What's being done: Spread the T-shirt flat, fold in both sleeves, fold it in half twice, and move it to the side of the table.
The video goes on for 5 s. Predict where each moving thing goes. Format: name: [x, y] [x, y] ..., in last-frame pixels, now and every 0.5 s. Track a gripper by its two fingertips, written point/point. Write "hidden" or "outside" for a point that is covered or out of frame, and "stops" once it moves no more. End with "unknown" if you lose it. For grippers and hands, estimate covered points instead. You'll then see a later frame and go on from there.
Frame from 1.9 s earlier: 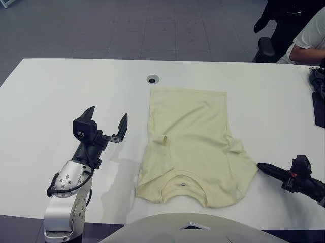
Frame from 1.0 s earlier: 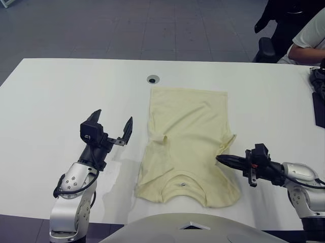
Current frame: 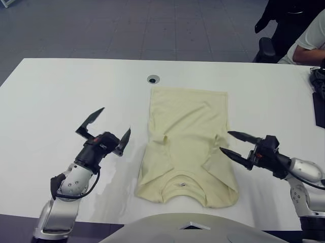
pale yellow T-shirt: [188, 149] [188, 149] [188, 150] [188, 150] [188, 150] [187, 150] [185, 164] [181, 156] [178, 137] [181, 129] [182, 128]
left gripper: [105, 107]/[130, 128] [143, 155]/[137, 175] [149, 169]/[141, 190] [149, 184]/[145, 193] [148, 178]/[144, 190] [147, 182]/[146, 186] [132, 204]/[131, 208] [130, 165]/[129, 170] [134, 113]/[133, 117] [136, 96]/[139, 100] [119, 82]/[134, 90]
right gripper: [227, 132]/[219, 147] [233, 144]/[232, 169] [229, 159]/[233, 182] [225, 182]/[233, 194] [226, 186]/[229, 190] [224, 189]/[226, 191] [237, 179]/[241, 183] [229, 148]/[234, 153] [216, 110]/[218, 115] [227, 85]/[224, 89] [210, 91]/[203, 104]

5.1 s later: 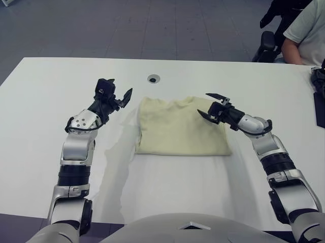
pale yellow T-shirt: [182, 128] [184, 136] [187, 145] [185, 149] [179, 148] [177, 148] [177, 148] [177, 149] [177, 159] [177, 171] [176, 159]
left gripper: [114, 79]/[133, 88] [118, 83]/[140, 96] [123, 86]/[147, 104] [128, 107]/[144, 128] [133, 140]/[135, 162] [143, 160]/[138, 179] [147, 171]/[143, 181] [145, 179]/[144, 181] [143, 195]/[142, 198] [140, 200]/[139, 204] [140, 160]/[140, 163]
right gripper: [205, 94]/[197, 109] [196, 111]/[193, 132] [187, 129]/[189, 154] [191, 139]/[193, 167] [204, 143]/[204, 173] [205, 160]/[208, 187] [201, 173]/[204, 190] [198, 177]/[201, 184] [207, 181]/[210, 186] [217, 171]/[220, 177] [208, 141]/[208, 146]

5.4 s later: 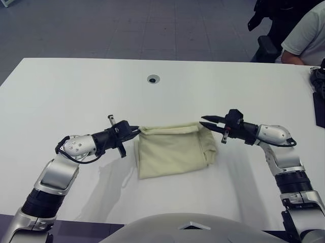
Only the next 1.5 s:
pale yellow T-shirt: [175, 150] [174, 150] [223, 144] [273, 137]
left gripper: [139, 127]/[141, 131] [112, 90]/[127, 96] [106, 89]/[130, 95] [100, 87]/[132, 95]
right gripper: [201, 117]/[199, 122] [172, 115]/[166, 133] [237, 120]/[223, 128] [303, 124]/[280, 123]

